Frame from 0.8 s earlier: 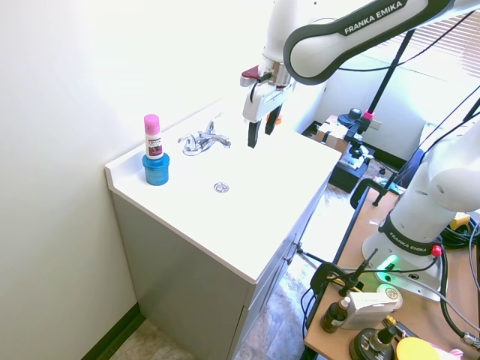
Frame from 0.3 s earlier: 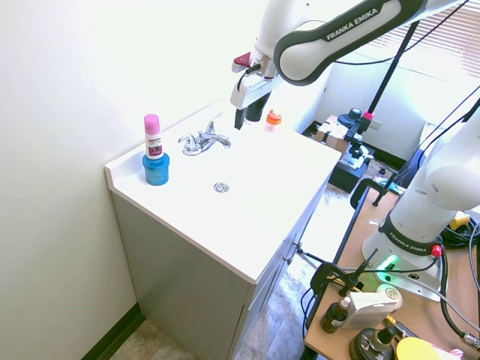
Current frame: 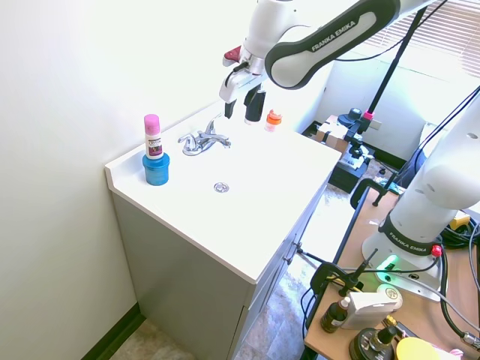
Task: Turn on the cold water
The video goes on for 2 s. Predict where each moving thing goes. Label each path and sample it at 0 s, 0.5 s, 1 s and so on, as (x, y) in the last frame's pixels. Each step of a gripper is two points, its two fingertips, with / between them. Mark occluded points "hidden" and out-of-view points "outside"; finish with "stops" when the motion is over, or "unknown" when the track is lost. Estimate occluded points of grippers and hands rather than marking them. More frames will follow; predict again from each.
robot gripper: (227, 118)/(246, 105) (215, 111)/(232, 98) (215, 116)/(231, 101) (222, 121)/(238, 106) (220, 123)/(236, 110)

